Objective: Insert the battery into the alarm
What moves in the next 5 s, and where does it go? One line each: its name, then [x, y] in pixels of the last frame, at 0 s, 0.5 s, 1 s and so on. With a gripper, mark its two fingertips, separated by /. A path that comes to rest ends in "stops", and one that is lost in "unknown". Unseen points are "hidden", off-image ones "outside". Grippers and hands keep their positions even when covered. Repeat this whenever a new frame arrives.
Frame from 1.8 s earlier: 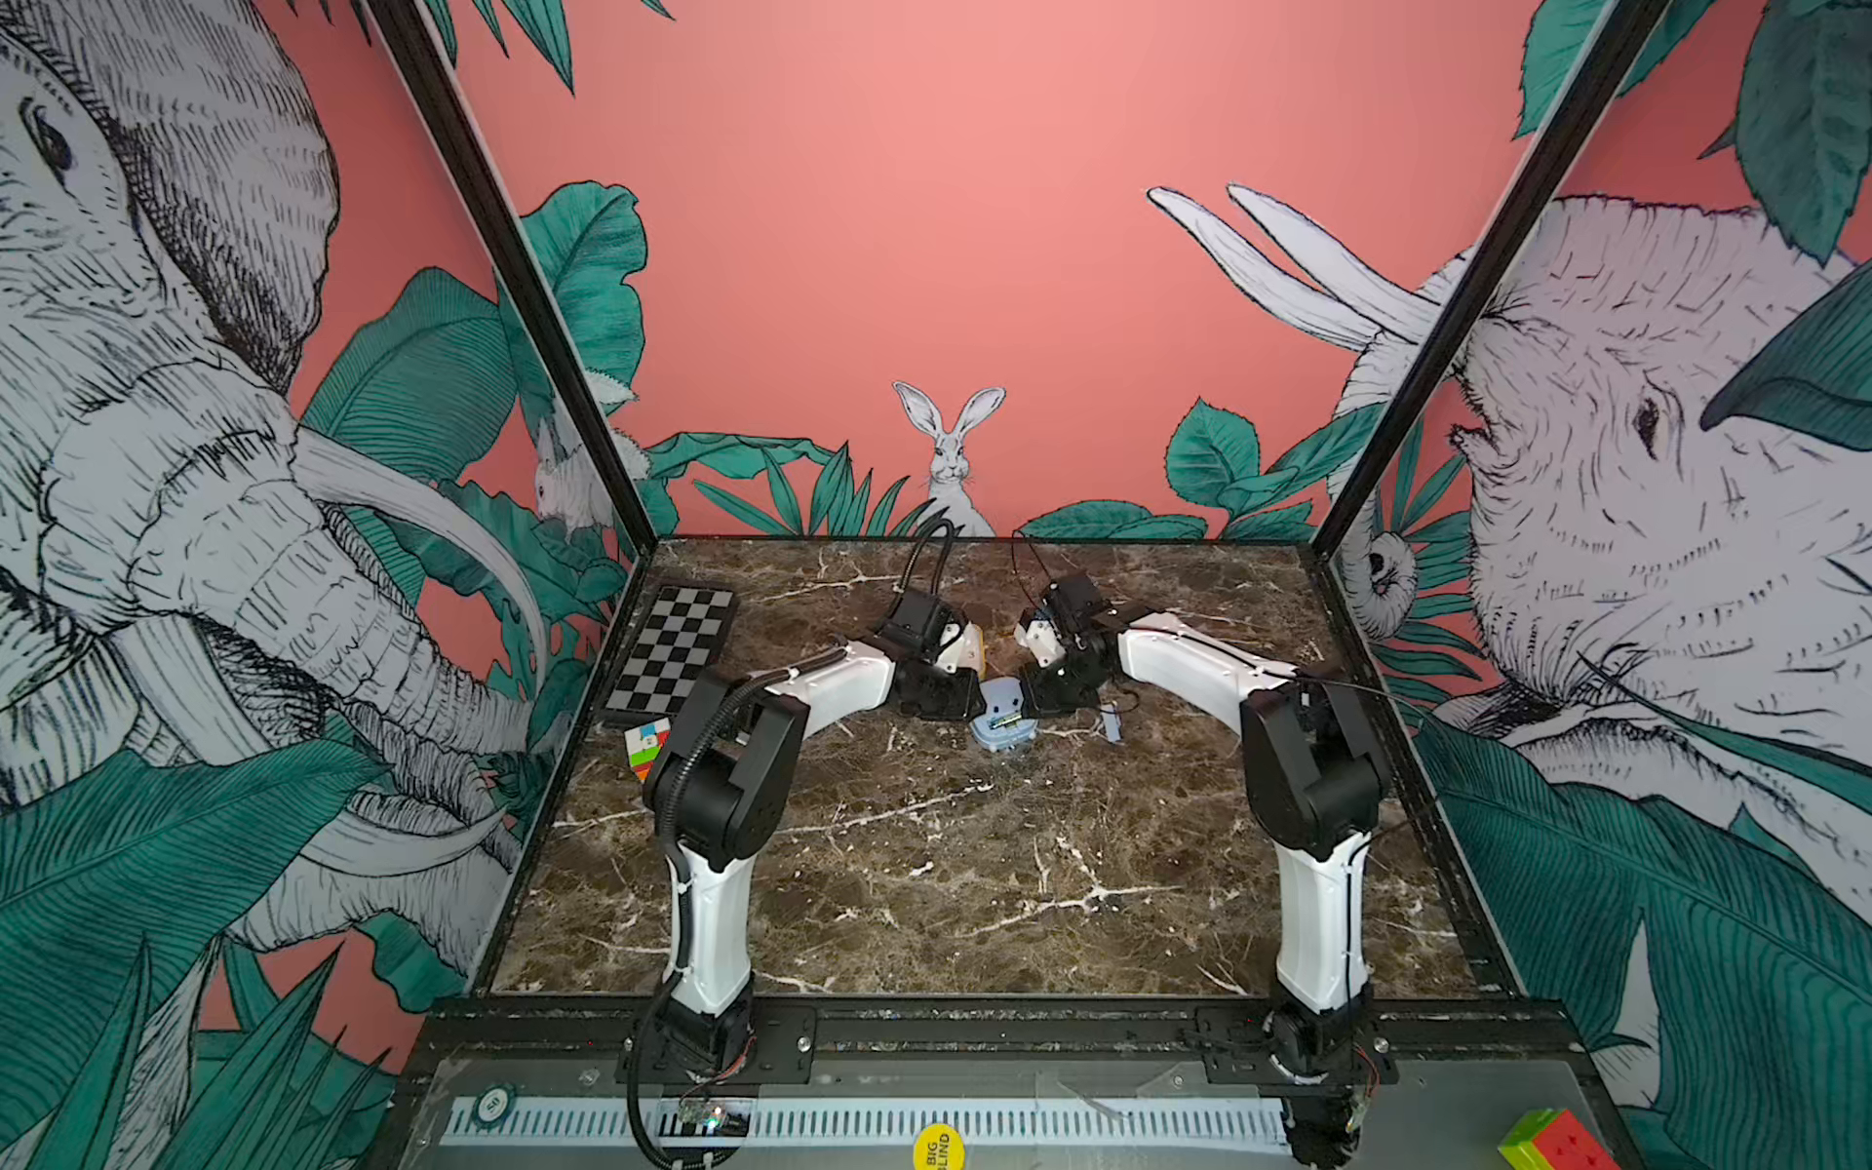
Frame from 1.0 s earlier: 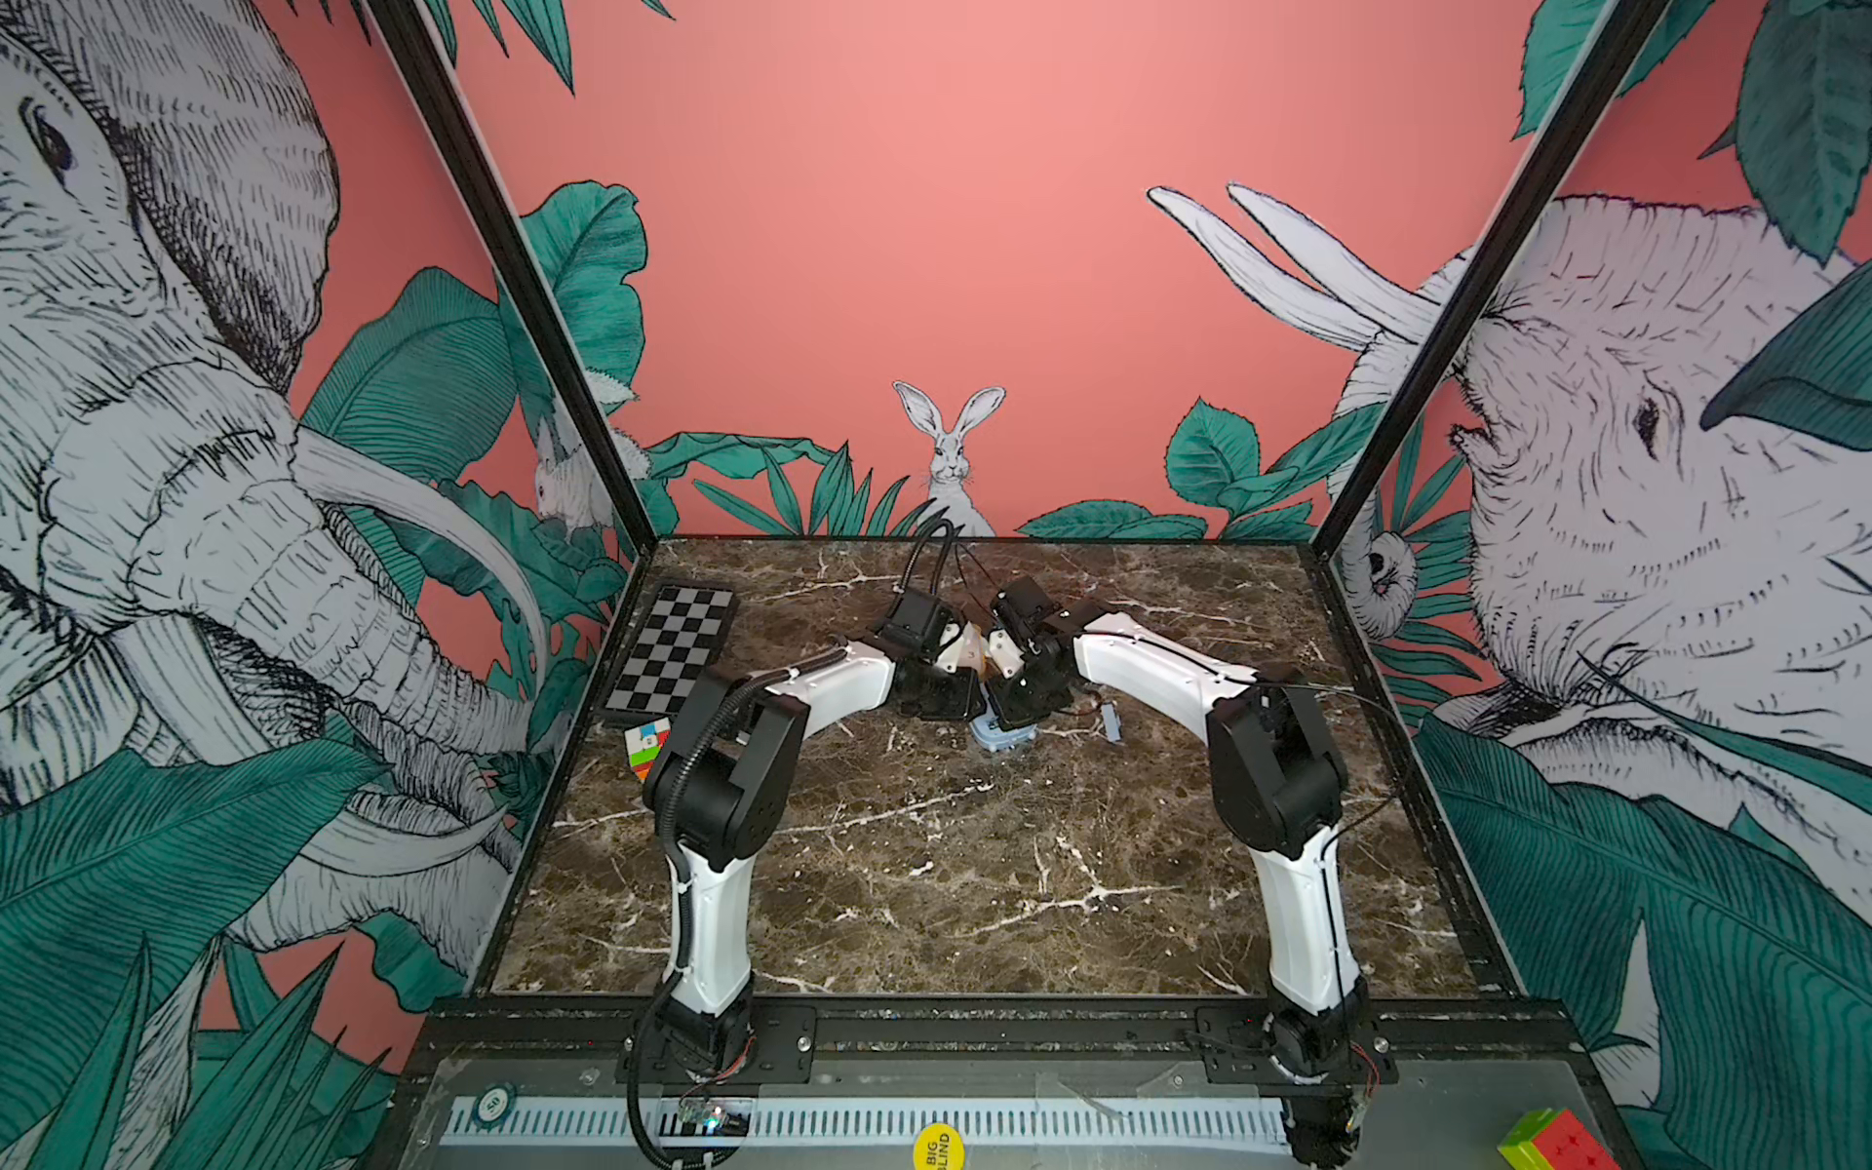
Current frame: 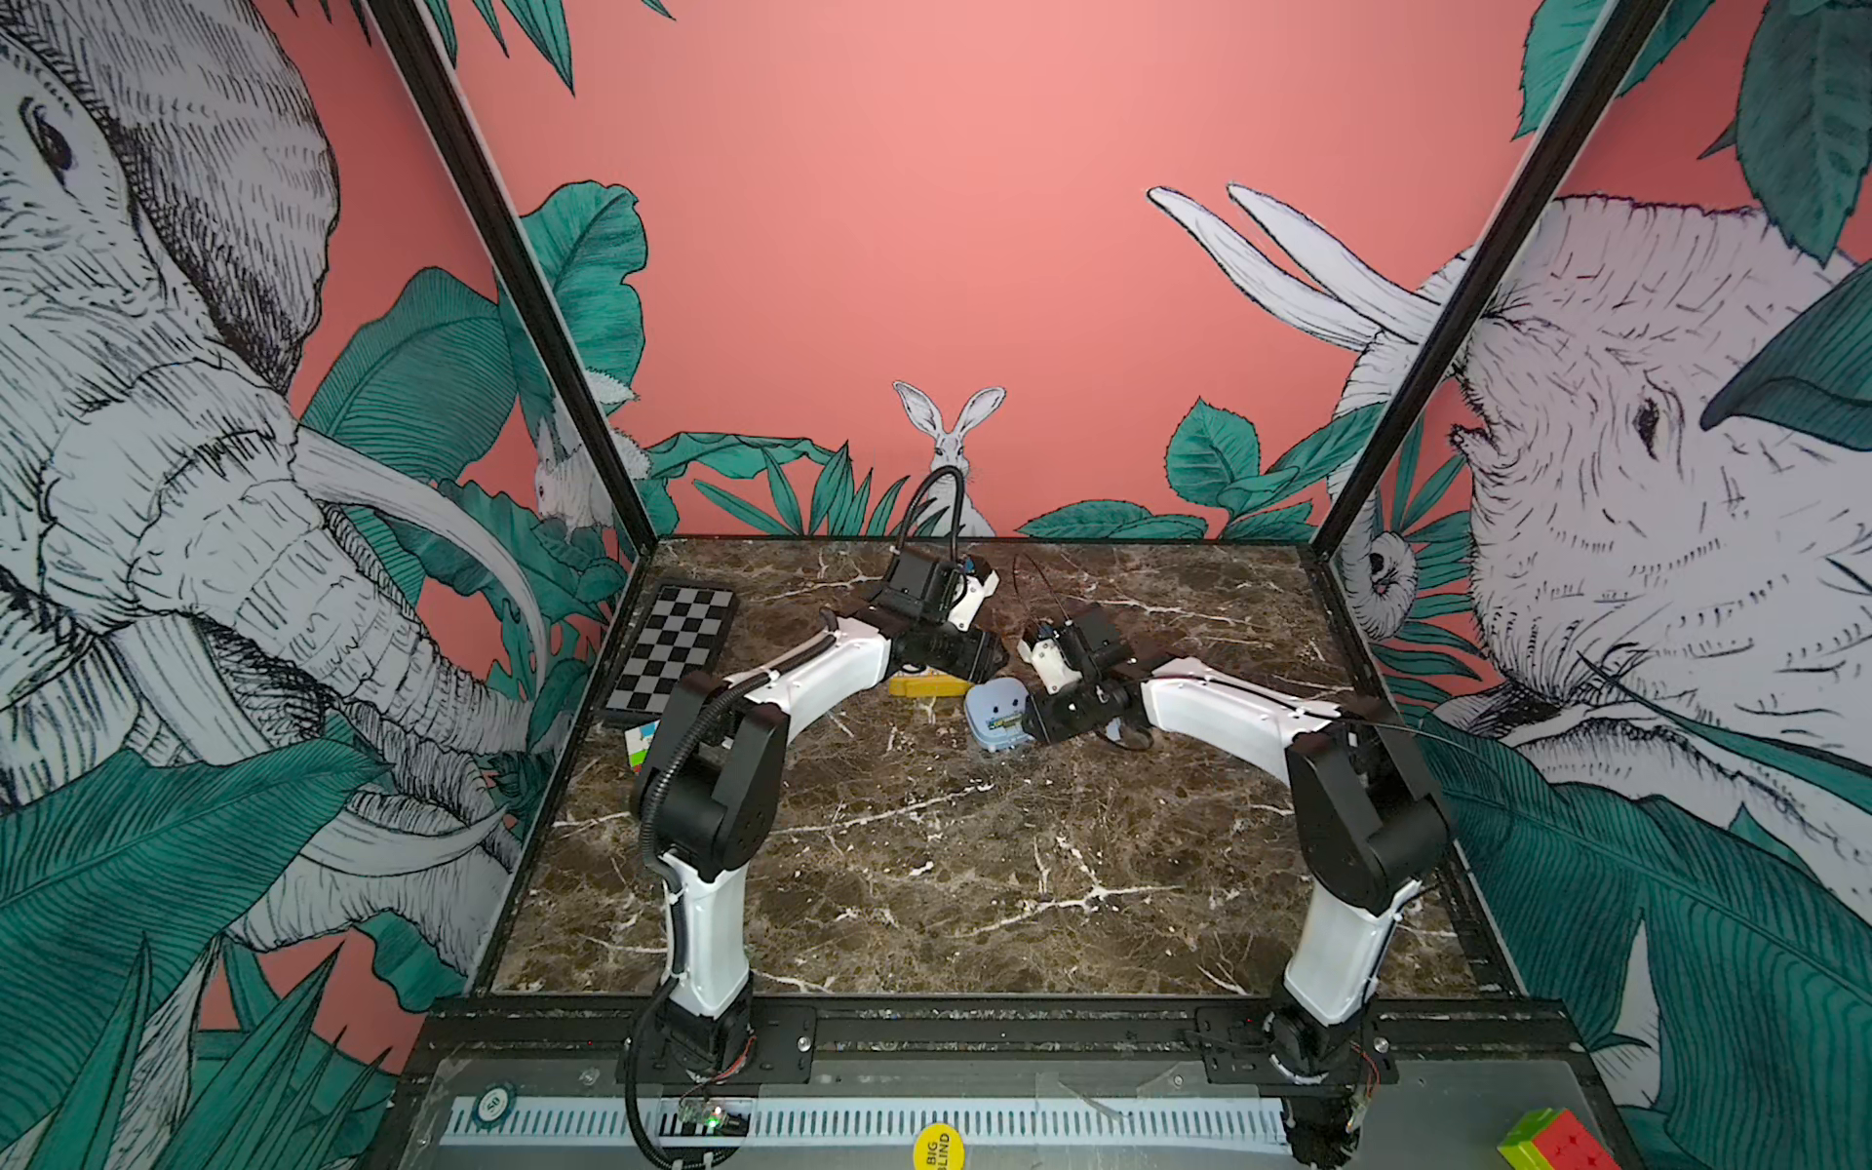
light blue battery cover: [1112, 722] hidden hidden [1112, 722] [1112, 722] [1112, 722] [1108, 721] [1103, 720] [1086, 705] [1057, 696] [1041, 697]
robot's left gripper: [976, 648]/[1008, 660] [992, 666]/[1023, 678] [981, 691]/[1013, 701] [975, 706]/[1008, 712] [979, 705]/[1009, 708] [979, 705]/[1008, 708] [979, 705]/[1008, 708] [980, 707]/[1009, 709] [986, 721]/[1014, 721] [978, 710]/[1005, 713] [977, 698]/[1003, 702]
robot's right gripper: [1023, 729]/[1043, 722] [1029, 749]/[1054, 740] [1044, 715]/[1069, 713] [1075, 706]/[1098, 707] [1119, 701]/[1132, 704] [1116, 722]/[1125, 725] [1116, 722]/[1120, 723] [1110, 722]/[1112, 723] [1101, 711]/[1102, 712] [1057, 682]/[1058, 682] [1048, 696]/[1050, 696]

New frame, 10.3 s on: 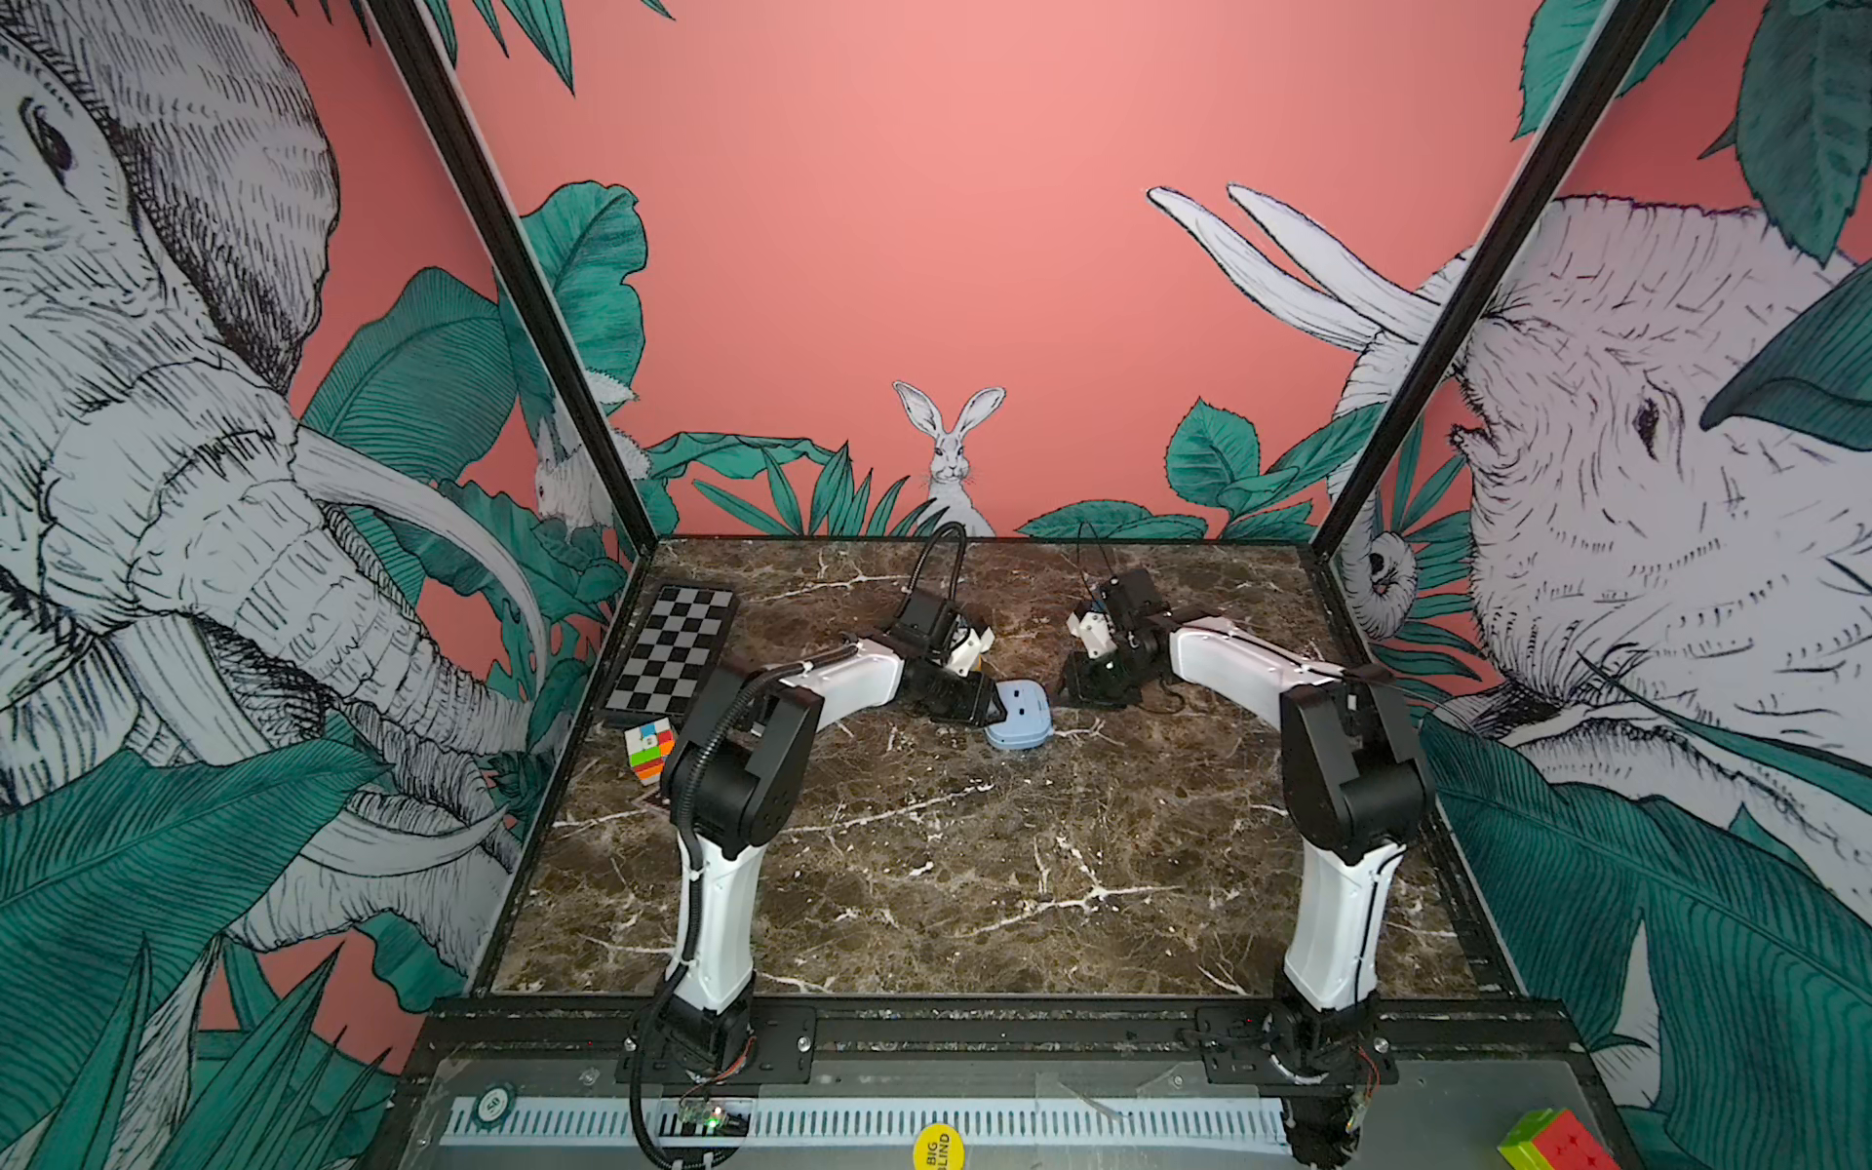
robot's left gripper: [980, 715]/[1005, 718] [983, 708]/[1009, 711] [1009, 727]/[1033, 730] [961, 701]/[989, 703] [950, 696]/[982, 700] [943, 684]/[980, 692] [944, 684]/[981, 700] [946, 685]/[981, 701] [944, 685]/[981, 702] stops
robot's right gripper: [1054, 700]/[1074, 702] [1087, 688]/[1155, 668] [1064, 712]/[1128, 698] [1026, 748]/[1084, 731] [1017, 740]/[1074, 720] [1005, 731]/[1058, 704] [997, 728]/[1047, 696] [995, 731]/[1041, 696] stops

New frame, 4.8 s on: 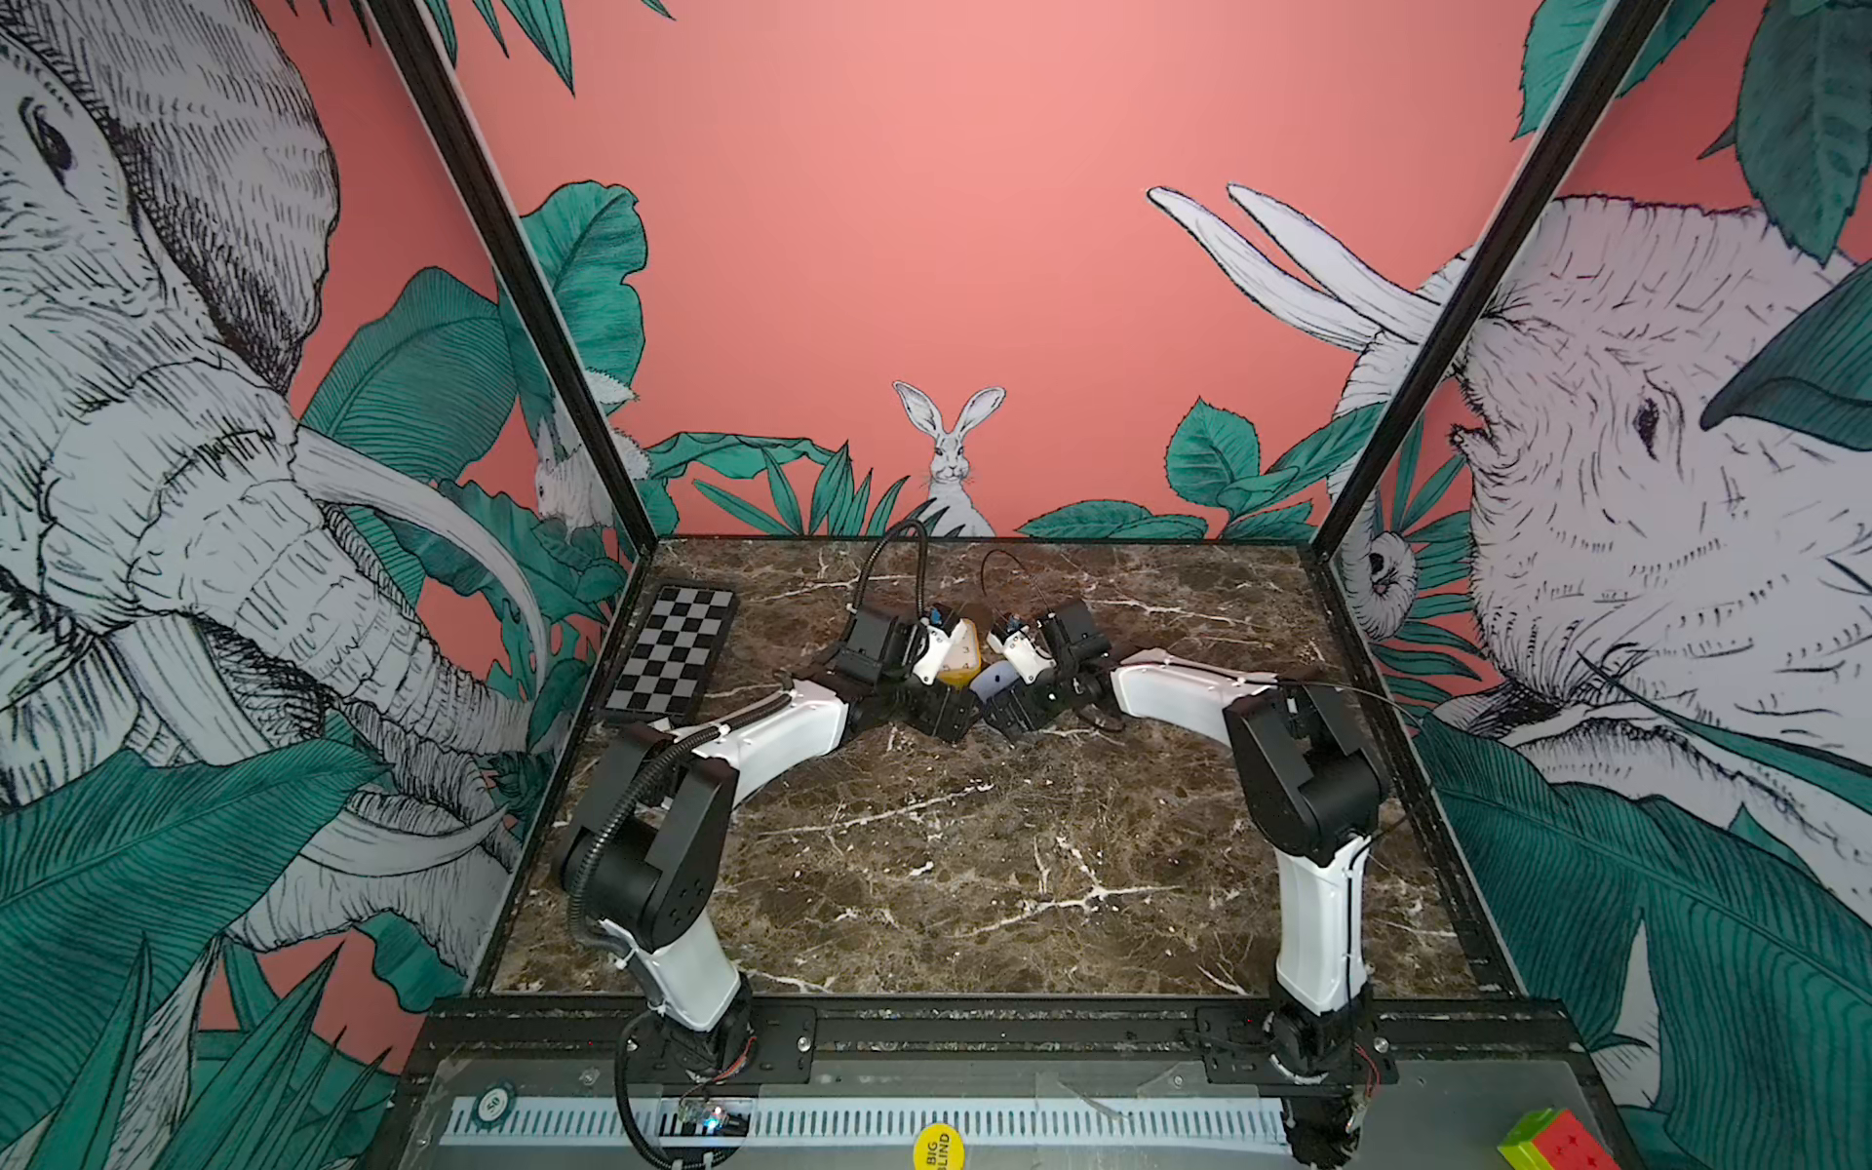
robot's left gripper: [933, 686]/[984, 712] [945, 660]/[982, 721] [984, 677]/[978, 748] [991, 677]/[983, 730] [991, 691]/[987, 718] [989, 706]/[984, 733] [981, 702]/[977, 731] [969, 723]/[965, 752] [966, 718]/[964, 746] [952, 672]/[963, 740] [907, 609]/[953, 660]
robot's right gripper: [988, 718]/[1033, 686] [994, 719]/[1032, 692] [1005, 709]/[1040, 691] [1005, 720]/[1038, 708] [1005, 710]/[1038, 702] [1017, 679]/[1053, 675] [1052, 749]/[1081, 699] [1017, 759]/[1032, 712] [1010, 752]/[1017, 724] [1008, 748]/[1018, 729] [1030, 736]/[1046, 736]

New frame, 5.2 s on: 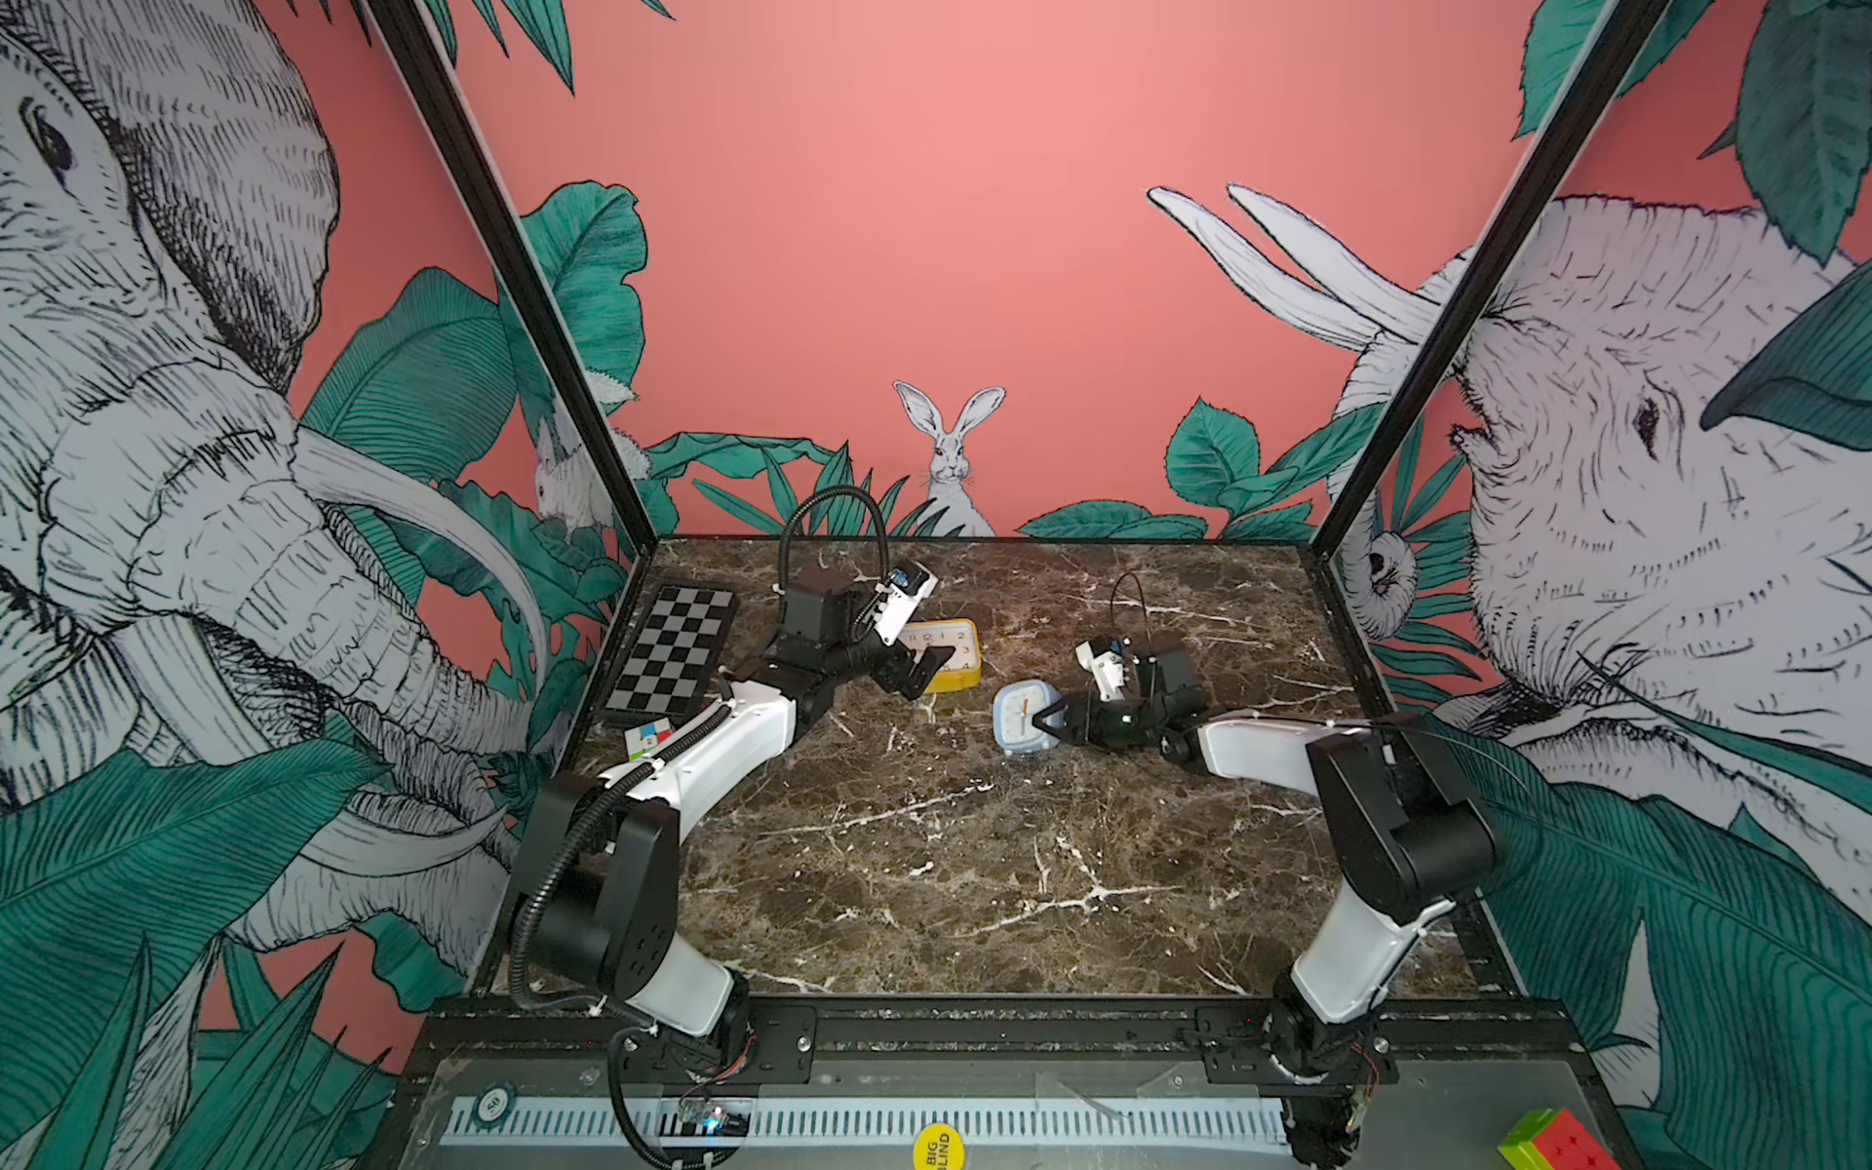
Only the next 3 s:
robot's left gripper: [902, 607]/[952, 651] [885, 640]/[939, 679] [745, 655]/[817, 666] [740, 661]/[809, 669] [736, 639]/[807, 650] [741, 700]/[809, 712] [731, 690]/[800, 699]
robot's right gripper: [1036, 721]/[1050, 727] [1041, 704]/[1073, 727] [1140, 670]/[1209, 671] [1204, 711]/[1276, 707] stops

